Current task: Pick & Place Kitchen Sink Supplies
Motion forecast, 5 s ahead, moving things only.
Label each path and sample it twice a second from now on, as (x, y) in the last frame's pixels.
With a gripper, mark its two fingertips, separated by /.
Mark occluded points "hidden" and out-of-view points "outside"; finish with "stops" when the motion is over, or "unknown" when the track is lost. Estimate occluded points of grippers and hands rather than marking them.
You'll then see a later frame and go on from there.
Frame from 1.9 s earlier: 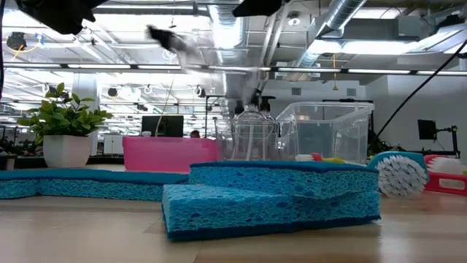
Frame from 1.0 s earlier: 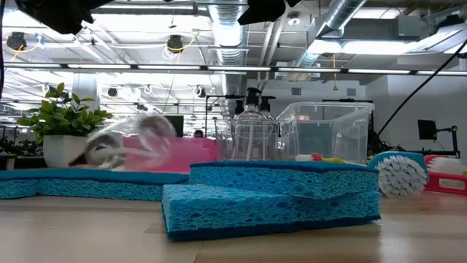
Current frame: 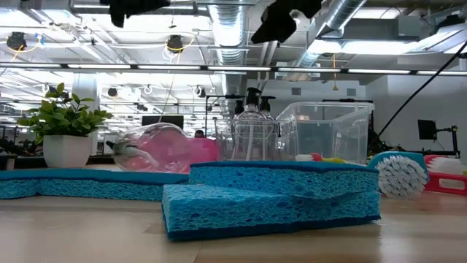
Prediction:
clear soap bottle with black pump: (151, 148) (164, 149) (164, 149) (150, 148) (133, 149) (139, 151) (149, 146) (154, 124) (174, 61) (204, 8) (217, 2)
robot's left gripper: (169, 4)/outside (172, 47)/(174, 44) (164, 29)/(166, 24) (162, 30)/(165, 25) (161, 26)/(163, 21) (152, 6)/outside (151, 6)/outside (151, 8)/(152, 1) (149, 9)/(151, 2) (151, 13)/(153, 7) outside
robot's right gripper: (273, 12)/(253, 40) (254, 30)/(240, 59) (200, 25)/(195, 54) (148, 58)/(160, 84) (118, 124)/(142, 127) (162, 172)/(178, 154) (166, 172)/(178, 157) (169, 163)/(180, 146) (192, 72)/(201, 68) (224, 6)/(231, 13) (228, 11)/(235, 16)

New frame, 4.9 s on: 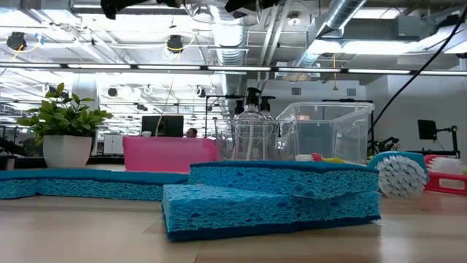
clear soap bottle with black pump: (215, 3) (223, 1) hidden hidden hidden hidden hidden hidden hidden (230, 12) (228, 37)
robot's left gripper: outside outside outside outside outside outside outside outside outside outside (215, 4)/outside
robot's right gripper: (228, 10)/(234, 15) (231, 14)/(239, 15) outside outside outside outside outside outside (242, 2)/outside (277, 7)/(287, 2) (311, 11)/(323, 10)

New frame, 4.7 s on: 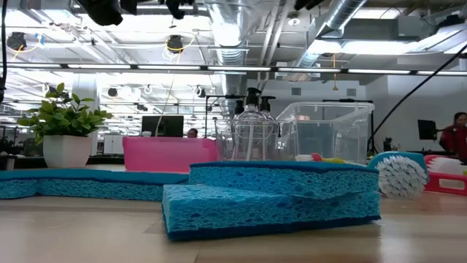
clear soap bottle with black pump: (230, 12) (227, 54) (225, 95) (224, 102) (224, 102) (222, 102) (221, 105) (223, 114) (225, 124) (226, 131) (226, 131)
clear soap bottle with black pump: (252, 134) (253, 133) (254, 133) (260, 133) stops
narrow clear plastic bin: (255, 146) (255, 146) (255, 146) (255, 146) (253, 146) (248, 146) (244, 146) stops
robot's left gripper: outside (216, 20)/(222, 15) (221, 63)/(227, 60) (226, 65)/(232, 62) (231, 63)/(236, 59) (231, 63)/(236, 59) (233, 62)/(240, 56) (234, 72)/(241, 67) (241, 77)/(247, 71) (243, 85)/(252, 76) (230, 64)/(238, 55)
robot's right gripper: (297, 5)/(308, 4) (314, 28)/(325, 25) (313, 49)/(323, 43) (310, 48)/(321, 42) (310, 48)/(321, 42) (310, 47)/(321, 42) stops

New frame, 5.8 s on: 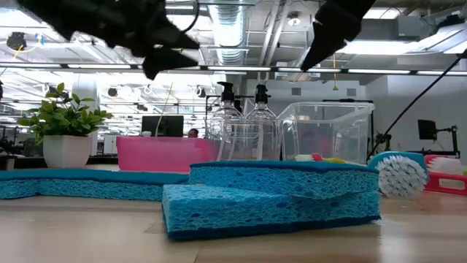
blue scrub sponge: (36, 183) (36, 183) (36, 183) (36, 183) (36, 183) (36, 183) (36, 181) (34, 178) (33, 174) (50, 163) (146, 96)
robot's left gripper: (196, 63)/(196, 48) (176, 65)/(175, 47) (185, 53)/(174, 33) (193, 55)/(186, 43) (189, 82)/(177, 65) (139, 112)/(120, 96) (92, 130)/(72, 121) (82, 177)/(61, 180) (74, 182)/(67, 182) (86, 139)/(86, 139) (140, 78)/(140, 78)
robot's right gripper: (302, 69)/(307, 60) (264, 57)/(267, 60) (247, 9)/(240, 24) outside (287, 21)/(274, 47) (292, 90)/(279, 91) (284, 72)/(275, 83) (286, 45)/(275, 70) (288, 41)/(277, 69) (288, 40)/(277, 69) (282, 28)/(273, 63)

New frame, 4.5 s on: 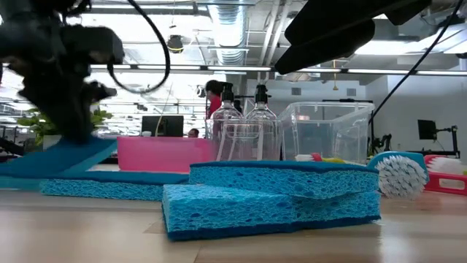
blue scrub sponge: (50, 163) (146, 96) (163, 99) (167, 118) (171, 137) (172, 149) (169, 155) (167, 162) stops
robot's left gripper: (86, 139)/(86, 139) (140, 78)/(140, 78) (154, 84)/(154, 84) (163, 109)/(164, 110) (163, 112)/(169, 114) (164, 111)/(172, 113) (169, 109)/(168, 102) (129, 91)/(108, 80) (134, 162)/(113, 162) (119, 190)/(106, 190) (116, 177)/(113, 177)
robot's right gripper: (288, 40)/(277, 69) (282, 28)/(273, 63) (281, 25)/(272, 61) (283, 22)/(273, 60) stops

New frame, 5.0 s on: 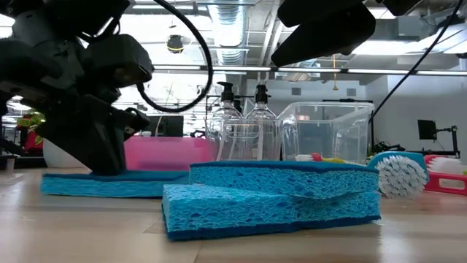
blue scrub sponge: (121, 184) (166, 103) (179, 55) (176, 75) (172, 101) (167, 112) (163, 141) (162, 159) stops
robot's left gripper: (116, 177)/(113, 177) (157, 85)/(156, 85) (161, 43)/(162, 43) (166, 61)/(168, 61) (157, 111)/(158, 110) (154, 114)/(155, 114) (152, 113)/(158, 112) (156, 111)/(166, 110) (190, 43)/(184, 35) (199, 30)/(190, 20) (255, 69)/(245, 58)
robot's right gripper: (281, 20)/(273, 60) (281, 20)/(273, 60) (281, 20)/(273, 60) (281, 18)/(273, 59) (280, 18)/(273, 59) (277, 12)/(271, 56) (278, 12)/(271, 56) (278, 12)/(271, 56) (279, 11)/(271, 56) outside outside

